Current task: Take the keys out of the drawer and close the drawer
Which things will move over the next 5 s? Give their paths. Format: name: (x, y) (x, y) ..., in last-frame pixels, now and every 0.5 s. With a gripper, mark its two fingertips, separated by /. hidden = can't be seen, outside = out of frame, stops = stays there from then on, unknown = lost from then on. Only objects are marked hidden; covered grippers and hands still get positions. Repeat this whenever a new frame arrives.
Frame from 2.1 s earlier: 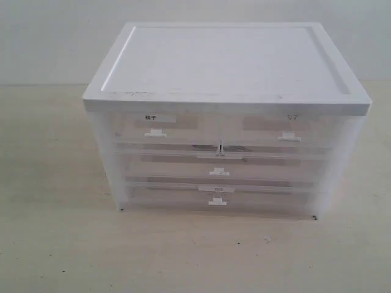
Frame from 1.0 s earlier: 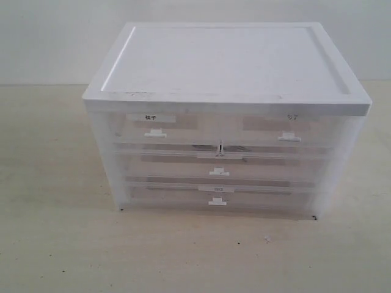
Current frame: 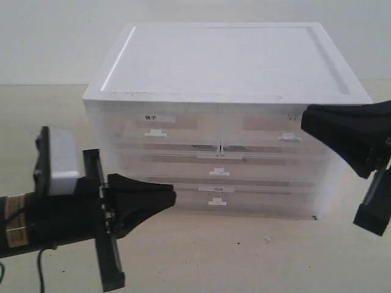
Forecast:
robot's left gripper: (180, 191)/(181, 194) (207, 180)/(208, 183) (224, 167)/(227, 196) (218, 164)/(219, 190) (215, 165)/(216, 178) (212, 168)/(213, 172) (210, 175)/(210, 178) (220, 158)/(220, 187) (215, 159)/(216, 187) (225, 159)/(224, 174) (217, 167)/(217, 170)
robot's right gripper: (296, 126)/(296, 126) (306, 138)/(306, 138) (302, 136)/(302, 136) stops

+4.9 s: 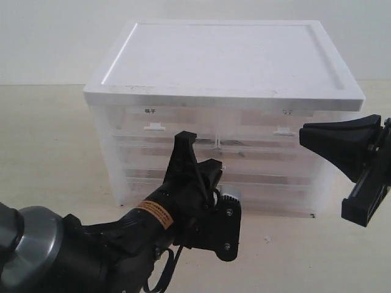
bunch of keys with blue fob: (218, 142) (218, 142) (218, 142) (218, 142) (218, 147) (218, 152) (218, 165) (218, 177) (218, 187) (218, 191) (220, 189)
wide translucent drawer: (218, 139) (218, 139) (218, 139) (218, 139) (218, 144) (218, 152) (219, 167) (219, 180) (220, 192) (220, 196) (222, 193)
robot's left gripper: (216, 163)/(216, 166) (217, 176)/(216, 179) (216, 160)/(218, 179) (213, 163)/(214, 167) (214, 171)/(214, 174) (214, 185)/(214, 189) (216, 207)/(216, 211) (212, 225)/(212, 229) (215, 237)/(215, 241) (212, 243)/(211, 247) (212, 243)/(211, 247)
robot's right gripper: (299, 136)/(299, 136) (301, 133)/(301, 133) (303, 132)/(303, 132) (303, 132)/(303, 132) (303, 132)/(303, 132) (303, 132)/(303, 132) (303, 132)/(303, 132) (303, 132)/(303, 132) (303, 132)/(303, 132) (305, 124)/(305, 124) (292, 129)/(292, 129)

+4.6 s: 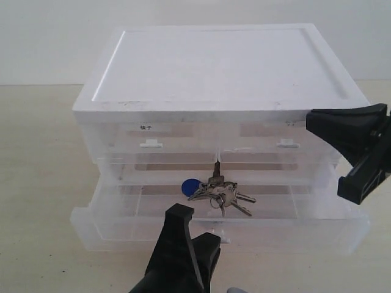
bunch of keys with blue fob: (218, 192) (221, 188) (223, 185) (223, 185) (223, 185) (225, 190) (226, 202) (227, 214) (227, 214) (226, 214) (224, 212)
wide translucent drawer: (220, 196) (223, 192) (225, 189) (225, 189) (225, 189) (227, 194) (228, 206) (229, 218) (229, 218) (228, 217) (226, 215)
robot's left gripper: (212, 243)/(211, 247) (212, 243)/(211, 247) outside (204, 174)/(219, 231) (204, 200)/(210, 226) (223, 237)/(224, 244) (216, 255)/(217, 261) (215, 199)/(224, 264) (230, 164)/(249, 209) (193, 131)/(213, 166) (234, 163)/(253, 190)
robot's right gripper: (306, 120)/(306, 120) (293, 129)/(293, 129) (299, 121)/(299, 121) (301, 122)/(301, 122) (300, 122)/(300, 122) stops

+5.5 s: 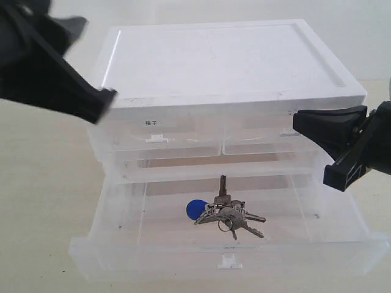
robot's left gripper: outside/(64, 17) outside outside outside outside outside outside outside outside stops
robot's right gripper: (294, 120)/(294, 120) (279, 123)/(279, 123) (386, 24)/(386, 24) outside outside outside outside outside outside outside outside

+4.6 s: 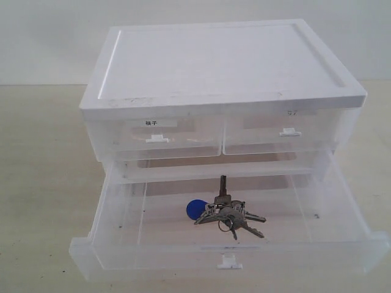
bunch of keys with blue fob: (224, 212) (224, 212) (224, 212) (224, 212) (224, 212) (225, 210) (226, 208) (227, 206) (227, 206) (227, 206) (232, 204)
robot's right gripper: outside outside (270, 33)/(300, 19) (210, 190)/(235, 161) (205, 206)/(234, 173) (212, 201)/(243, 171) (215, 194)/(247, 158) (206, 203)/(240, 173) (201, 221)/(236, 191) (215, 220)/(246, 189) (223, 203)/(227, 198)

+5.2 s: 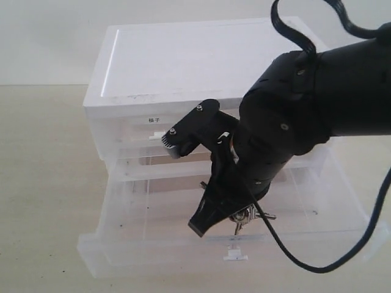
bunch of keys with blue fob: (233, 204) (252, 151) (270, 99) (282, 68) (284, 70) (286, 73) (290, 77) (293, 80) (293, 80) (292, 93) (274, 145)
wide translucent drawer: (229, 208) (229, 208) (229, 208) (228, 204) (226, 193) (224, 183) (224, 179) (222, 166) (219, 145) (218, 139) (218, 139)
robot's left gripper: outside outside (107, 289)/outside (174, 284)/(176, 288) (192, 235)/(194, 239) (184, 197)/(187, 200) (218, 246)/(220, 250) (222, 195)/(224, 198) (204, 167)/(206, 170) (202, 170)/(203, 173) (190, 151)/(192, 155)
robot's right gripper: (229, 200)/(233, 196) (211, 143)/(214, 138) (232, 84)/(236, 79) (266, 71)/(271, 66) (263, 80)/(267, 75) (273, 70)/(278, 65) (274, 76)/(278, 71) (273, 76)/(278, 71) (273, 77)/(277, 72) (274, 82)/(279, 77) (263, 151)/(266, 146)

